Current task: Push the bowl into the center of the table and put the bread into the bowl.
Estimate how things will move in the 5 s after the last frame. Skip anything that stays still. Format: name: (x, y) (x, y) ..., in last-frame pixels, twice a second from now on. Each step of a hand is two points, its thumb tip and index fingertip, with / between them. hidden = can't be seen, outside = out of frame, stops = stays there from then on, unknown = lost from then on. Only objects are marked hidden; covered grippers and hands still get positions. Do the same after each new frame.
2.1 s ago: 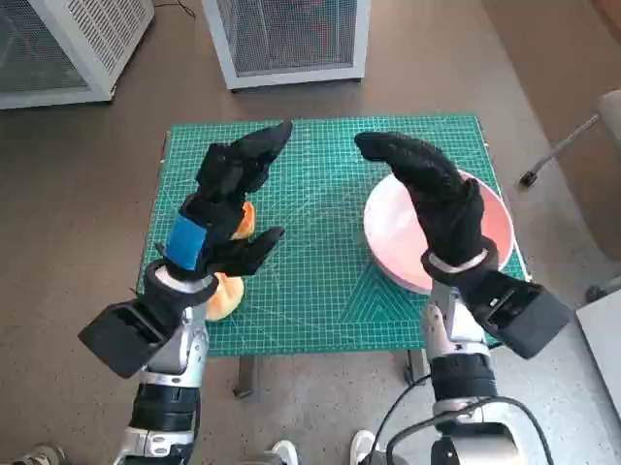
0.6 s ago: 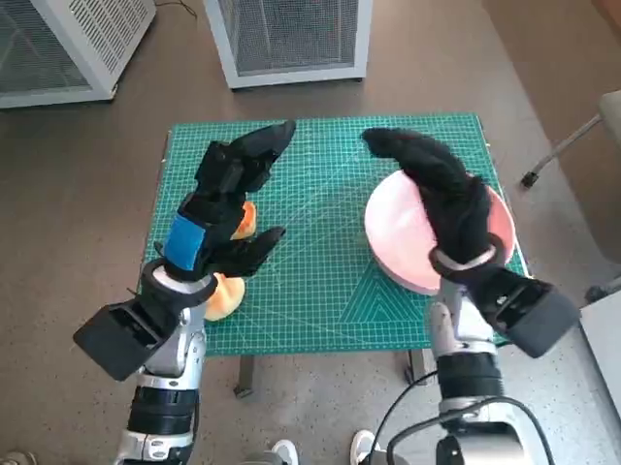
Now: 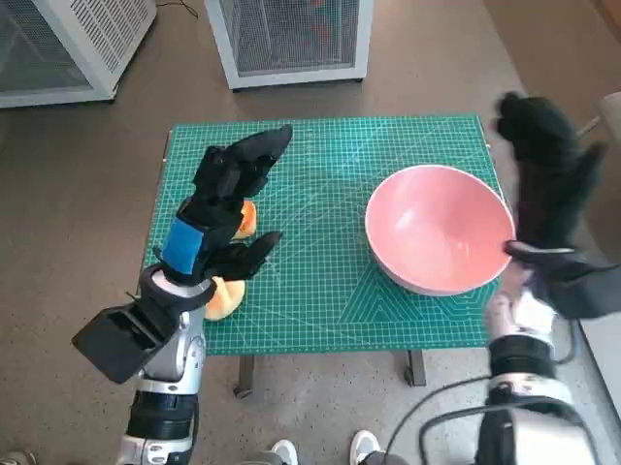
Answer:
pink bowl: (439, 231) (439, 231) (439, 231) (426, 233) (409, 238) (389, 241) (368, 243) (348, 245) stops
hand on the left: (279, 234)/(289, 128) (277, 237)/(286, 133) (270, 241)/(280, 137) (265, 243)/(275, 138) (258, 246)/(267, 140) (252, 248)/(258, 144) (247, 249)/(249, 148) (242, 251)/(240, 152) (240, 249)/(236, 152) (237, 246)/(231, 150) (235, 240)/(230, 142)
hand on the right: (602, 146)/(514, 98) (619, 161)/(571, 125) (603, 179)/(552, 157) (572, 190)/(524, 174) (539, 196)/(493, 182) (512, 191)/(467, 180) (488, 183)/(443, 174) (464, 175)/(420, 168) (485, 154)/(435, 139) (506, 141)/(443, 116) (498, 183)/(396, 139)

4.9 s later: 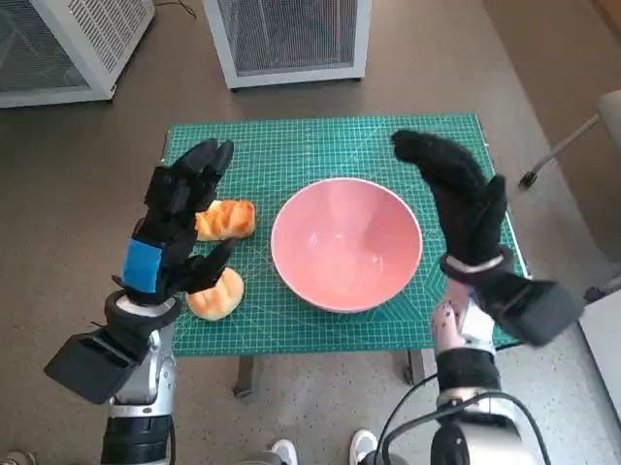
hand on the left: (234, 240)/(229, 143) (240, 237)/(236, 137) (243, 232)/(238, 128) (245, 232)/(235, 122) (224, 223)/(224, 135) (211, 218)/(218, 146) (206, 227)/(218, 165) (212, 242)/(225, 185) (213, 246)/(228, 191) (214, 243)/(233, 193) (216, 231)/(237, 186)
hand on the right: (500, 178)/(399, 136) (488, 217)/(376, 158) (487, 225)/(370, 163) (499, 214)/(378, 159) (504, 209)/(381, 156) (506, 206)/(382, 155) (506, 206)/(382, 157) (510, 205)/(383, 156) (515, 206)/(388, 158) (515, 211)/(388, 163) (514, 211)/(386, 165)

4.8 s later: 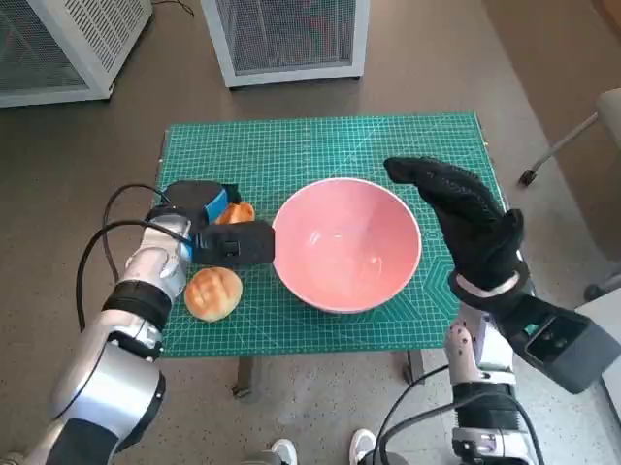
oblong bread roll: (220, 220) (220, 194) (239, 169) (278, 161) (324, 206) (335, 232) (335, 240) (342, 248) (346, 252) stops
hand on the left: (215, 242)/(238, 197) (217, 215)/(235, 170) (233, 192)/(254, 142) (264, 186)/(295, 129) (304, 223)/(348, 176) (314, 246)/(361, 202) (303, 254)/(350, 194) (283, 256)/(324, 170) (256, 264)/(294, 163) (220, 280)/(259, 184) (184, 297)/(224, 204)

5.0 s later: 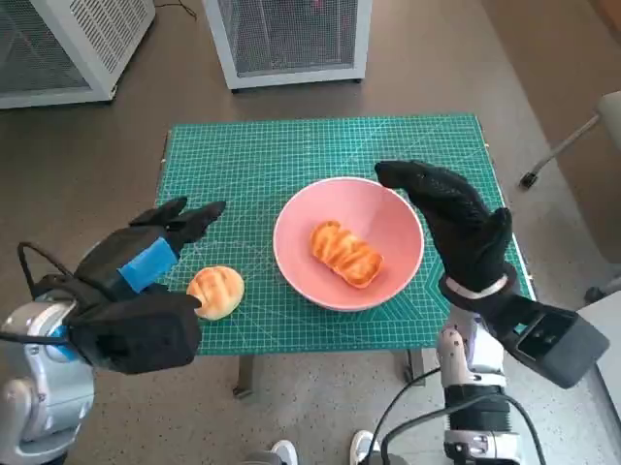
round bread bun: (214, 294) (216, 291) (217, 288) (218, 286) (213, 280) (212, 255) (243, 213) (308, 201) (336, 229) (335, 240) (337, 255)
hand on the left: (184, 297)/(224, 204) (193, 299)/(228, 221) (202, 301)/(232, 237) (212, 303)/(236, 253) (207, 302)/(233, 256) (205, 282)/(235, 228) (231, 243)/(268, 182) (289, 226)/(336, 170) (314, 249)/(362, 202) (314, 265)/(365, 209) (315, 274)/(364, 203)

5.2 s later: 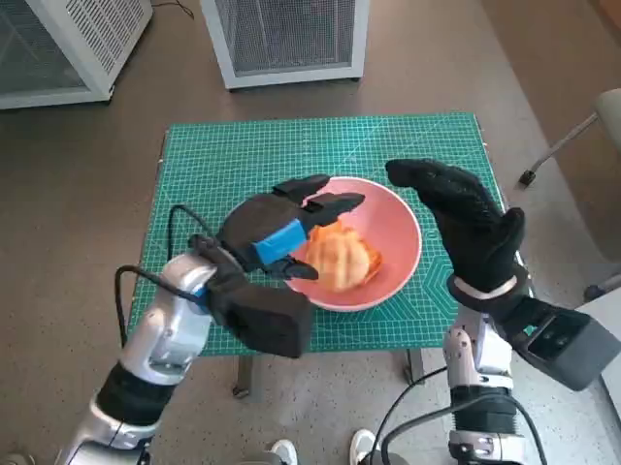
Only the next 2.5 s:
round bread bun: (339, 262) (334, 274) stops
hand on the left: (316, 275)/(363, 198) (299, 248)/(314, 136) (260, 219)/(231, 76) (251, 229)/(229, 81) (252, 225)/(229, 79) (254, 217)/(233, 72)
hand on the right: (516, 211)/(388, 167) (540, 201)/(403, 152) (559, 192)/(411, 129) (567, 167)/(410, 104) (556, 159)/(401, 97) (553, 153)/(395, 94)

